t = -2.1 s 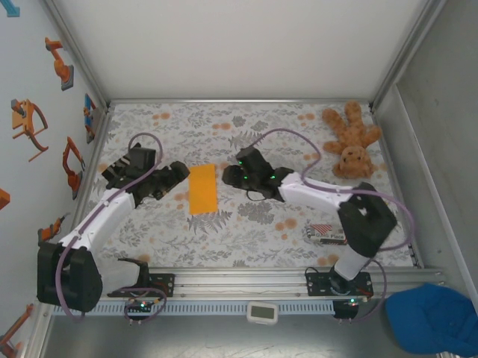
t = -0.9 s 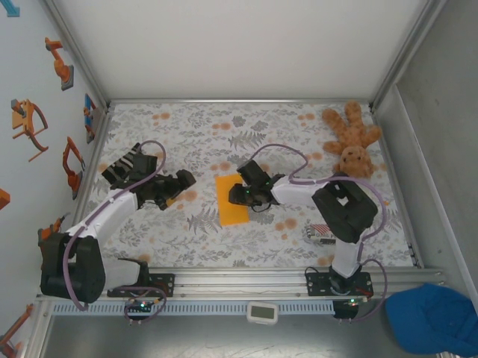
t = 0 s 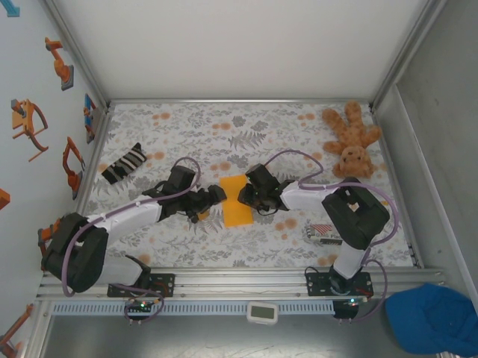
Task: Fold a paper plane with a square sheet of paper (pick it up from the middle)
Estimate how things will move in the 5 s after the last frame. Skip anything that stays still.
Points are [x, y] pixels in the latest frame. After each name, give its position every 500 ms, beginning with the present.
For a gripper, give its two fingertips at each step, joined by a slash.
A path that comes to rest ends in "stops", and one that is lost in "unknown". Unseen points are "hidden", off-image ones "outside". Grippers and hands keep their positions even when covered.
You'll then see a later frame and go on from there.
orange sheet of paper: [236, 200] [238, 200] [238, 200] [238, 199] [237, 198] [236, 194] [232, 184] [232, 185] stops
robot's left gripper: [210, 212]/[225, 200] [219, 216]/[227, 210] [225, 216]/[232, 211] [226, 208]/[231, 204] [228, 204]/[230, 203] [226, 199]/[226, 199] [225, 186]/[225, 186] [223, 188]/[223, 188] [223, 188]/[223, 188] [224, 188]/[224, 188] [216, 190]/[220, 186]
robot's right gripper: [241, 198]/[247, 200] [243, 196]/[249, 200] [243, 196]/[249, 199] [243, 196]/[249, 200] [243, 196]/[249, 199] [245, 181]/[264, 184] [233, 203]/[255, 188] [232, 206]/[244, 193] [232, 203]/[238, 195] [230, 202]/[234, 196] [230, 204]/[230, 203]

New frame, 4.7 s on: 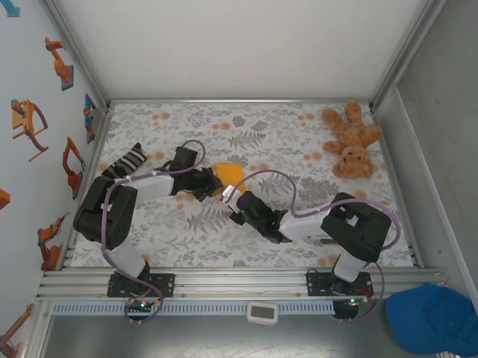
orange sheet of paper: [232, 185] [229, 192] [227, 197] stops
robot's left gripper: [224, 189]/[224, 189] [207, 183]/[213, 179] [223, 186]/[225, 184] [224, 191]/[225, 191] [224, 191]/[225, 191] [225, 191]/[225, 191] [225, 191]/[225, 191] [225, 191]/[225, 191] [225, 191]/[225, 191] [221, 184]/[223, 183] [221, 188]/[221, 188]
robot's right gripper: [230, 199]/[231, 198] [227, 209]/[227, 209] [222, 216]/[222, 216] [225, 214]/[225, 214] [230, 210]/[230, 210] stops

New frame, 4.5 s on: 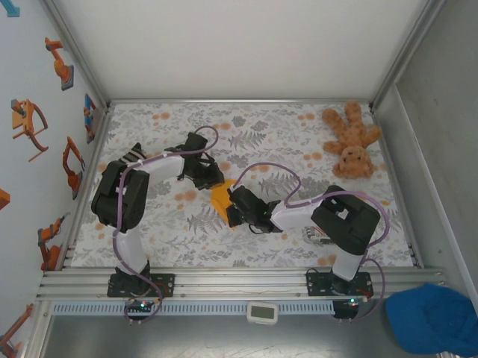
robot's left gripper: [221, 184]/[224, 183] [221, 188]/[222, 188] [220, 189]/[221, 189] [221, 189]/[221, 189] [221, 189]/[221, 189] [210, 174]/[214, 172] [218, 198]/[220, 197] [222, 205]/[223, 204] [220, 207]/[221, 207] stops

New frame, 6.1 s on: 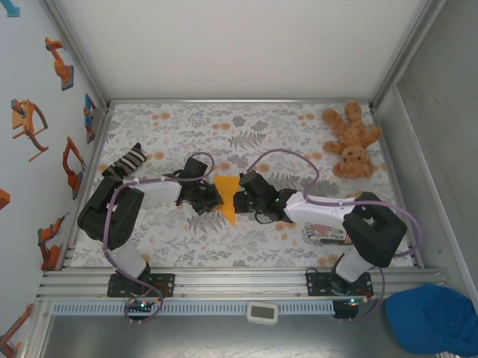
robot's right gripper: [236, 200]/[237, 200] [224, 208]/[224, 208] [223, 211]/[223, 211] [225, 213]/[225, 213] [228, 215]/[228, 215] [239, 224]/[239, 224] [225, 213]/[225, 213] [234, 222]/[234, 222] [232, 209]/[232, 209] [230, 213]/[230, 213] [230, 213]/[230, 213]

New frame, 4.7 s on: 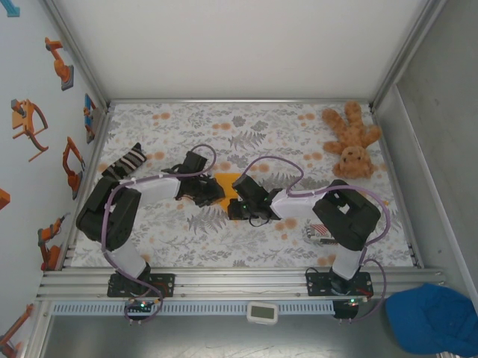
robot's left gripper: [222, 199]/[224, 198] [227, 203]/[227, 203] [229, 204]/[229, 204] [216, 195]/[216, 195] [200, 177]/[203, 175] [200, 192]/[208, 186] [211, 198]/[218, 193] [214, 195]/[219, 191] [216, 197]/[220, 193] [220, 194]/[221, 193] [216, 191]/[216, 191]
robot's right gripper: [230, 213]/[230, 213] [230, 213]/[230, 213] [230, 213]/[231, 213] [231, 213]/[231, 213] [231, 206]/[231, 206] [233, 198]/[236, 199] [237, 202]/[241, 203] [237, 201]/[240, 203] [237, 201]/[240, 203] [237, 201]/[240, 202] [242, 188]/[255, 189]

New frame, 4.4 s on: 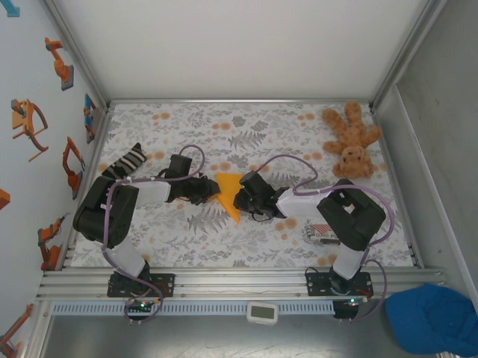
orange sheet of paper: [229, 193] [225, 189] [221, 186] [217, 182] [216, 183] [215, 184] [213, 185] stops
robot's left gripper: [219, 195]/[221, 193] [219, 192]/[219, 192] [211, 185]/[211, 185] [213, 182]/[213, 182] [212, 184]/[213, 184] [212, 183]/[213, 183] [210, 185]/[213, 181] [194, 187]/[197, 183] [204, 196]/[205, 195] stops
robot's right gripper: [237, 201]/[240, 202] [240, 191]/[249, 193] [233, 197]/[254, 190] [223, 198]/[231, 192] [222, 197]/[228, 192] [223, 198]/[228, 194] [226, 196]/[226, 196] [223, 197]/[223, 197] stops

